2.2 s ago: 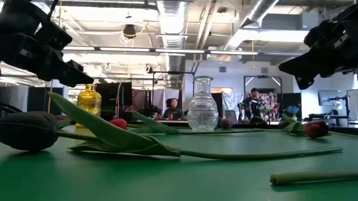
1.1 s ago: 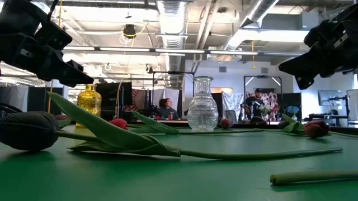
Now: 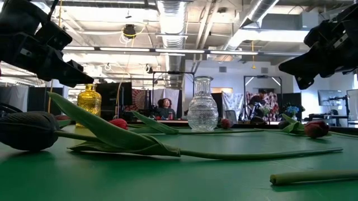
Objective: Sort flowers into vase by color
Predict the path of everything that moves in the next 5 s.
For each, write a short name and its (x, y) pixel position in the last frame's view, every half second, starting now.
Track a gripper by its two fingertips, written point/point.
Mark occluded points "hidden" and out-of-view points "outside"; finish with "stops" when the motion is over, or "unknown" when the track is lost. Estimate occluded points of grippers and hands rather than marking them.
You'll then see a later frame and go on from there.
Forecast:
red tulip with green stem: (56, 122) (56, 122) (56, 122) (56, 122) (56, 122) (56, 122) (56, 122) (62, 118) (92, 96) (108, 68) (116, 34)
robot's left gripper: (91, 82)/(86, 79) (97, 69)/(93, 61) (113, 53)/(112, 46) (76, 70)/(81, 63) (24, 90)/(31, 86) (7, 108)/(16, 110) (3, 127)/(7, 132) (3, 130)/(4, 132) (50, 119)/(50, 119) (129, 34)/(129, 34) (130, 13)/(130, 13)
robot's right gripper: (280, 69)/(279, 71) (279, 67)/(278, 69) (276, 45)/(275, 47) (276, 41)/(275, 42) stops

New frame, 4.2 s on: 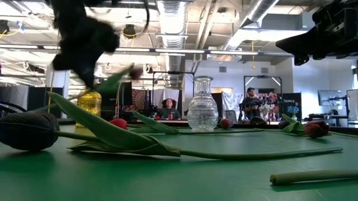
red tulip with green stem: (104, 88) (111, 54) (119, 21) (112, 10) (102, 13) (95, 15) (93, 20) (93, 25) (95, 28) (95, 33) (95, 42)
robot's left gripper: (97, 87)/(97, 87) (130, 18)/(130, 18) (128, 12)/(128, 12) (111, 12)/(111, 12) (104, 17)/(104, 17) (93, 21)/(93, 21) (94, 24)/(94, 24) (95, 32)/(95, 32) (96, 24)/(96, 24) (96, 42)/(96, 42) (95, 49)/(96, 49)

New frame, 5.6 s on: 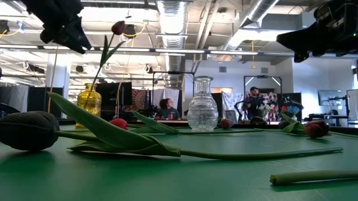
robot's left gripper: (85, 53)/(91, 50) (81, 67)/(82, 59) (92, 61)/(90, 50) (122, 7)/outside outside (143, 11)/(145, 7) (136, 43)/(139, 41) (135, 37)/(138, 34) (126, 21)/(128, 17) (132, 1)/outside (133, 2)/outside
robot's right gripper: (276, 37)/(275, 39) (276, 36)/(275, 37) (276, 36)/(275, 37) (276, 36)/(275, 37) (276, 36)/(275, 37) (276, 36)/(275, 38) (276, 36)/(275, 38) (273, 47)/(273, 48) (271, 42)/(270, 43) (268, 59)/(267, 59) (293, 91)/(296, 93)

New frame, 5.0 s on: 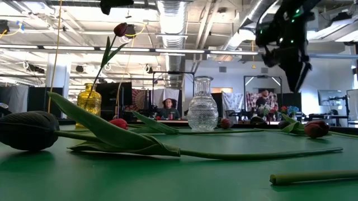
red tulip with green stem: (300, 128) (300, 128) (300, 128) (300, 128) (300, 128) (291, 128) (265, 70) (236, 9) (207, 1) (185, 0) (183, 0)
robot's left gripper: (133, 2)/outside (132, 5)/(132, 0) (131, 8)/(131, 3) (131, 8)/(131, 3) (131, 9)/(131, 5) (131, 9)/(131, 4) outside outside outside outside outside
robot's right gripper: (293, 91)/(296, 93) (281, 99)/(286, 101) (301, 109)/(288, 113) (289, 119)/(275, 120) (291, 131)/(278, 133) (285, 135)/(285, 135) (277, 104)/(277, 104) (229, 17)/(229, 17) outside outside outside

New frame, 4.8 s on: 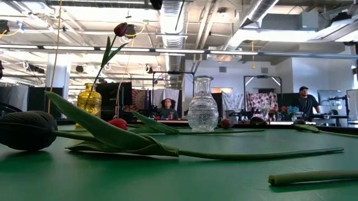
red tulip with green stem: (184, 0) (182, 0) (177, 0) hidden hidden hidden (94, 20) (96, 34) (98, 47) (99, 54) (101, 65)
robot's left gripper: outside outside outside outside outside (101, 9)/(101, 9) (101, 33)/(101, 33) (103, 42)/(103, 42) (102, 55)/(102, 55) (101, 63)/(101, 63) (99, 65)/(103, 64)
robot's right gripper: outside outside outside outside (192, 2)/(189, 14) (192, 4)/(190, 15) (192, 3)/(190, 15) (192, 3)/(190, 15) (192, 3)/(190, 15) (192, 4)/(190, 15) (194, 8)/(191, 19)

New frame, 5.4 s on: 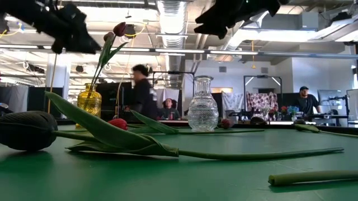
red tulip with green stem: (210, 124) (210, 124) (210, 124) (210, 124) (210, 120) (210, 112) (209, 80) (208, 50) (207, 36) stops
robot's left gripper: (97, 52)/(102, 49) (101, 41)/(104, 35) (100, 46)/(103, 41) (100, 45)/(103, 41) (99, 48)/(101, 44) (103, 40)/(104, 33) (106, 2)/outside outside outside/(163, 4) (177, 20)/(175, 31) (173, 26)/(171, 36)
robot's right gripper: (196, 21)/(195, 31) (203, 66)/(207, 72) (203, 106)/(204, 108) (206, 120)/(202, 118) (215, 129)/(212, 127) (215, 123)/(215, 123) (215, 85)/(215, 85) (218, 47)/(218, 47) (221, 43)/(221, 44) stops

